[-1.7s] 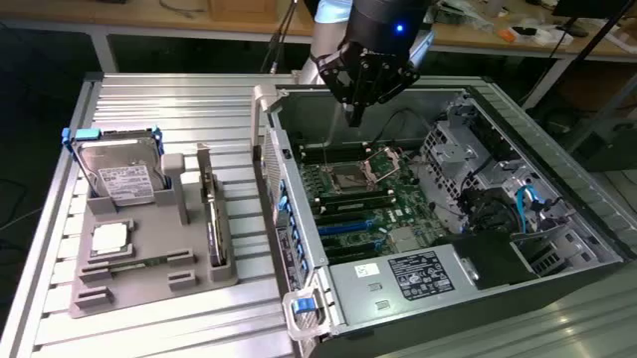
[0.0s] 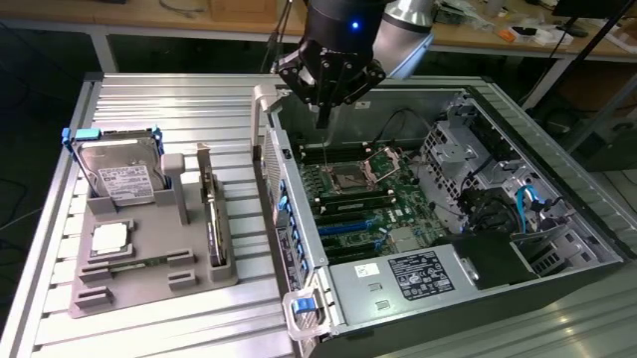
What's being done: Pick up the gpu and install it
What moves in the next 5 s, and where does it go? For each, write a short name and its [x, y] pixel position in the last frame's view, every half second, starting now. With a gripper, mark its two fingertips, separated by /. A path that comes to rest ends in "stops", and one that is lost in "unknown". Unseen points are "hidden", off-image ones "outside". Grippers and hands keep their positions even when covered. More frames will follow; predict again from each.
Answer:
gripper: [323, 121]/[323, 121] [312, 121]/[312, 121] [302, 122]/[301, 122] [290, 123]/[290, 123] [279, 123]/[279, 123] [268, 124]/[267, 124] [255, 125]/[255, 125] [244, 125]/[244, 125] [231, 126]/[230, 126] [218, 127]/[218, 127] [205, 128]/[205, 128]

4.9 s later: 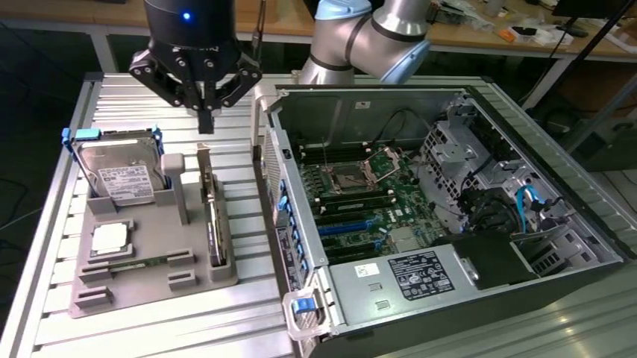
gripper: [208, 127]/[207, 127] [196, 128]/[196, 128] [196, 128]/[196, 128] [202, 128]/[190, 128] [212, 128]/[179, 129] [215, 129]/[176, 132] [215, 135]/[177, 139] [216, 140]/[178, 144] [216, 145]/[179, 149] [216, 154]/[180, 158] [216, 160]/[180, 165]

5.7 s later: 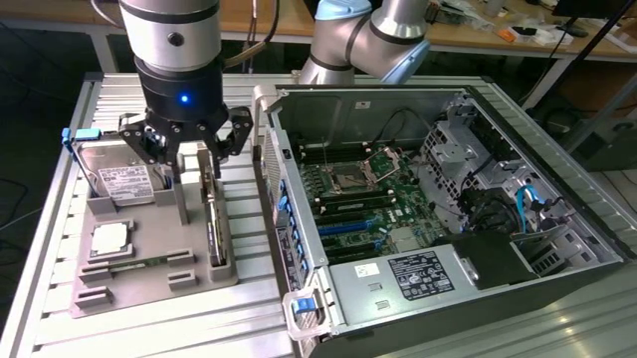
gripper: [216, 171]/[181, 176] [217, 177]/[182, 182] [220, 179]/[185, 184] [222, 182]/[187, 187] [223, 187]/[189, 192] [224, 191]/[190, 196] [224, 196]/[191, 201] [224, 200]/[191, 205] [224, 204]/[192, 209] [224, 207]/[192, 212] [224, 210]/[192, 215]

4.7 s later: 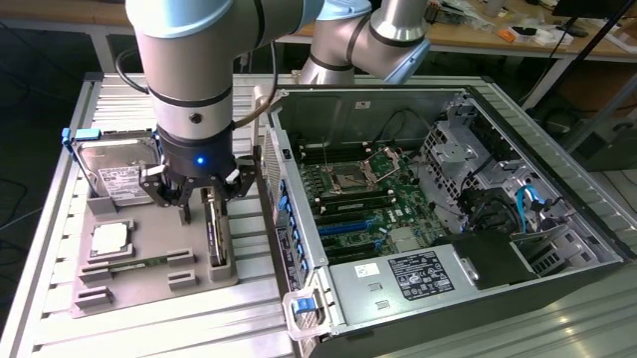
gripper: [224, 208]/[192, 213] [224, 211]/[192, 216] [224, 211]/[192, 216] [216, 213]/[201, 215] [214, 213]/[202, 215] [214, 212]/[202, 214] [214, 209]/[201, 211] [213, 206]/[201, 207] [213, 202]/[200, 204] stops

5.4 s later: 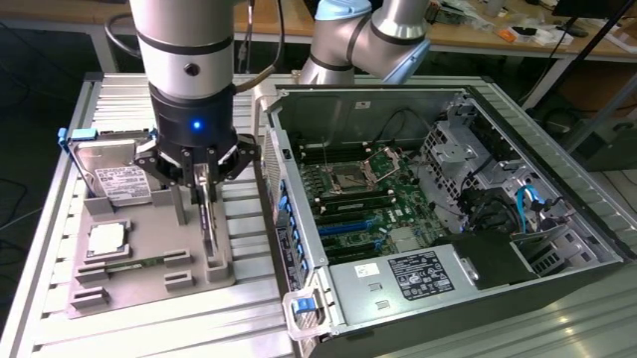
graphics card: [207, 200] [205, 191] [204, 182] [203, 172] [202, 160] [201, 149] [200, 137] [211, 129] [228, 126] [245, 125] [259, 124]
gripper: [212, 195]/[199, 197] [212, 186]/[198, 188] [210, 176]/[196, 178] [209, 164]/[194, 166] [208, 152]/[192, 153] [207, 137]/[190, 139] [205, 121]/[188, 122] [216, 116]/[199, 117] [234, 114]/[217, 115] [250, 112]/[234, 113] [265, 111]/[249, 111]

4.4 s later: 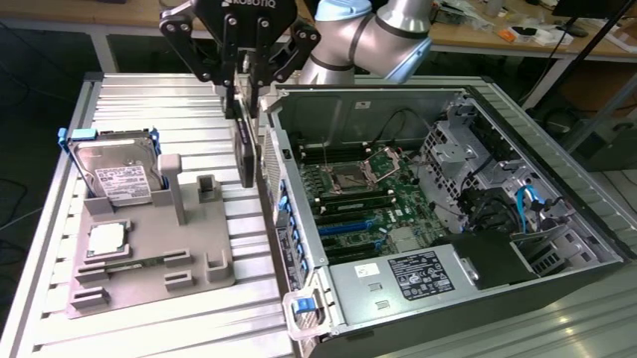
graphics card: [242, 125] [256, 124] [270, 123] [284, 122] [298, 121] [311, 119] [323, 118] [335, 116] [351, 114] [366, 112] [381, 110]
gripper: [247, 113]/[231, 113] [262, 111]/[246, 111] [276, 109]/[260, 109] [290, 107]/[275, 107] [305, 105]/[289, 105] [318, 103]/[304, 102] [333, 100]/[319, 100] [346, 98]/[332, 98] [357, 97]/[343, 96] [375, 96]/[363, 95] [393, 96]/[381, 95]

